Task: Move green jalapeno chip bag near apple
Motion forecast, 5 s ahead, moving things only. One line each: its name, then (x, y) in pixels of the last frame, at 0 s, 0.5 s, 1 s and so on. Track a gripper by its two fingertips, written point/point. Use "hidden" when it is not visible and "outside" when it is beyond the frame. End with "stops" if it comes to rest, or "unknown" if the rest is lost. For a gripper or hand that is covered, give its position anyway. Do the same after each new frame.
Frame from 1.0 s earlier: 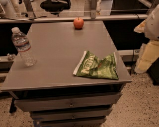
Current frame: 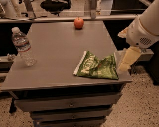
green jalapeno chip bag: (97, 66) (97, 66) (97, 66) (97, 66) (97, 65) (97, 64) (96, 59) (100, 53) (101, 50) (101, 42) (101, 34)
robot gripper: (119, 72)/(118, 35) (110, 73)/(111, 40) (102, 74)/(104, 45) (96, 72)/(99, 51) (94, 65)/(96, 57) (94, 63)/(95, 57) (94, 57)/(95, 52) (97, 50)/(99, 45) (98, 47)/(100, 43) (98, 39)/(100, 35) (98, 30)/(100, 27)

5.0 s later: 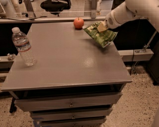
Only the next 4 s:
green jalapeno chip bag: (101, 34) (100, 28) (99, 25) (98, 25) (97, 25) (96, 25) (95, 27) stops
robot gripper: (98, 30)/(100, 27) (97, 24)/(99, 21) (96, 21)/(98, 19) (95, 21)/(97, 19) (94, 21)/(96, 20) (91, 22)/(97, 20) (87, 24)/(100, 20) (83, 23)/(104, 18) (86, 21)/(107, 15)

